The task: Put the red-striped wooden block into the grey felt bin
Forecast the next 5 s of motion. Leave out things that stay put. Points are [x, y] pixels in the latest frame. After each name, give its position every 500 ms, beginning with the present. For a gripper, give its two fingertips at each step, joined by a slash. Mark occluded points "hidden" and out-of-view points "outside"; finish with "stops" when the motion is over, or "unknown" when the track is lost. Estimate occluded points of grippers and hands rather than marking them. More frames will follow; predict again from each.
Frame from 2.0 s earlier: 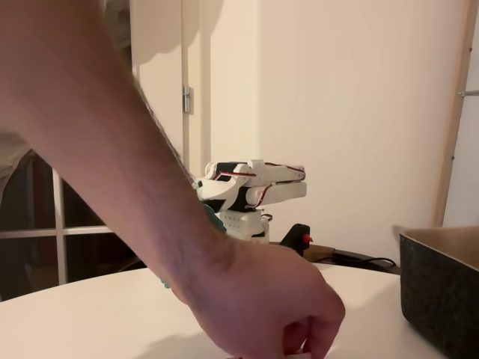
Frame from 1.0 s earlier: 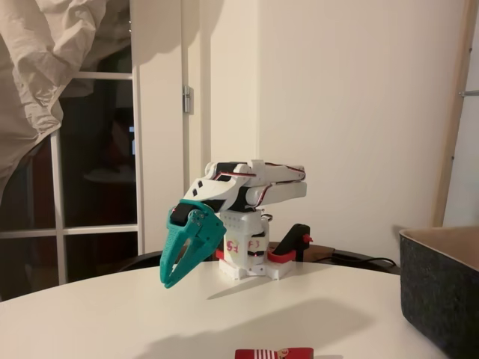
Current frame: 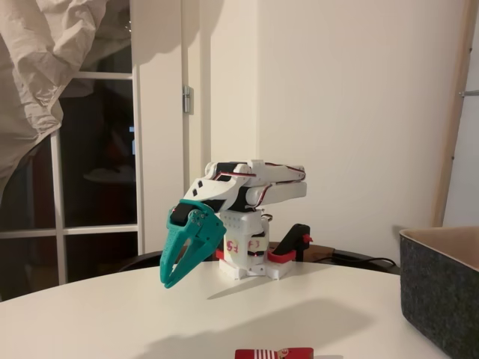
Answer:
gripper: [142, 247]/[142, 247] [142, 247]/[142, 247] [140, 241]/[140, 241] [134, 148]/[133, 147] [165, 114]/[154, 107] [242, 150]/[216, 131] [320, 218]/[286, 193] [317, 282]/[288, 276] [312, 318]/[282, 322] [331, 299]/[298, 292] [329, 348]/[291, 346]

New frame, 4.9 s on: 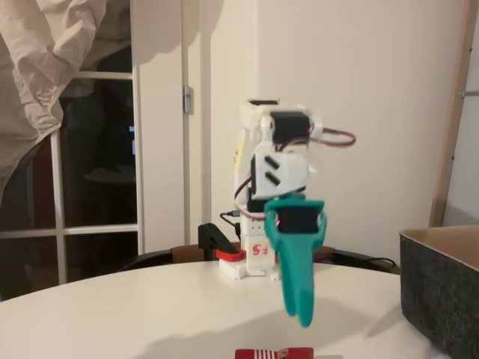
gripper: [338, 336]/[303, 330] outside outside outside outside outside outside outside outside outside outside

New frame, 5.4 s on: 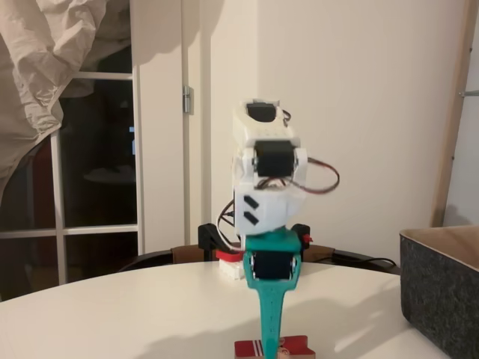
red-striped wooden block: [274, 351] [274, 352] [274, 354] [280, 353] [293, 352] [318, 335] [393, 284] [467, 244] hidden hidden hidden
gripper: outside outside outside outside outside outside [467, 269]/[461, 256] outside outside outside outside

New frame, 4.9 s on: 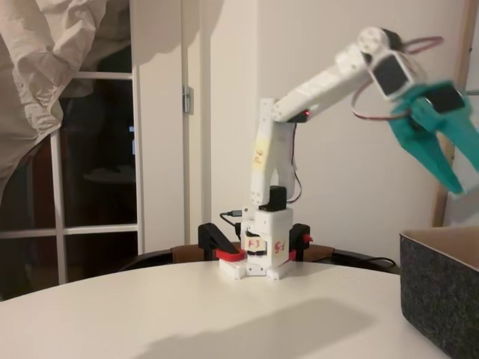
gripper: outside [351, 74]/[333, 53] [126, 133]/[115, 126] [137, 94]/[134, 92] [155, 173]/[153, 171] [161, 218]/[161, 218] [166, 239]/[166, 239] [169, 256]/[168, 256] [168, 257]/[168, 257] [162, 252]/[162, 252] [162, 254]/[159, 251]

